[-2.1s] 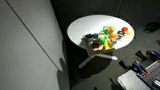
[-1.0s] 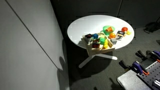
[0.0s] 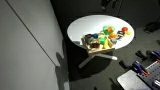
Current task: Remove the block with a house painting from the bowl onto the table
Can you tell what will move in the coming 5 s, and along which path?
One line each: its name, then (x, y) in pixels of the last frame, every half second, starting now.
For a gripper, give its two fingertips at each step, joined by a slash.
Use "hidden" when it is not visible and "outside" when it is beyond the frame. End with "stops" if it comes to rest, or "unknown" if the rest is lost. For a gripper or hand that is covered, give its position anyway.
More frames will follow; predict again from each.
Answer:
gripper: (114, 8)/(105, 12) (107, 14)/(99, 17) (104, 17)/(97, 20) (106, 17)/(99, 20) (106, 17)/(99, 20) (106, 20)/(99, 23) (102, 27)/(96, 30) (99, 31)/(93, 36) (100, 34)/(94, 38) (101, 36)/(95, 40) (100, 37)/(95, 41)

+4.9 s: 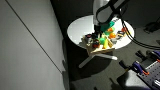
colorful house picture block: (96, 44) (96, 44) (96, 44) (96, 44) (96, 44) (96, 44) (96, 43) (97, 43) (97, 42) (97, 40) (97, 38)
gripper: (101, 37)/(95, 41) (99, 37)/(93, 41) (97, 38)/(91, 42) (97, 39)/(92, 43) (98, 39)/(93, 43) (99, 39)/(94, 43) (99, 38)/(95, 43) (99, 38)/(95, 43) (97, 40)/(96, 41) (97, 39)/(97, 40) (98, 36)/(98, 36)

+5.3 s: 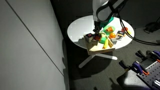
colorful house picture block: (98, 37) (101, 35) (105, 33) (109, 32) (117, 33) (121, 34) (124, 36) (126, 37) (126, 39) (126, 40) (125, 41)
gripper: (99, 34)/(98, 34) (100, 31)/(100, 31) (105, 29)/(104, 29) (110, 28)/(110, 29) (118, 29)/(117, 29) (122, 31)/(121, 31) (124, 33)/(124, 33) (127, 34)/(127, 34) (128, 34)/(127, 35) (128, 33)/(123, 36) (125, 32)/(118, 36)

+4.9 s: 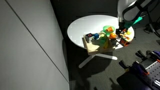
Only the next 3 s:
gripper: (126, 32)/(119, 36) (121, 31)/(113, 34) (115, 29)/(108, 31) (111, 27)/(105, 29) (113, 23)/(107, 26) (118, 18)/(111, 21) (119, 12)/(112, 16)

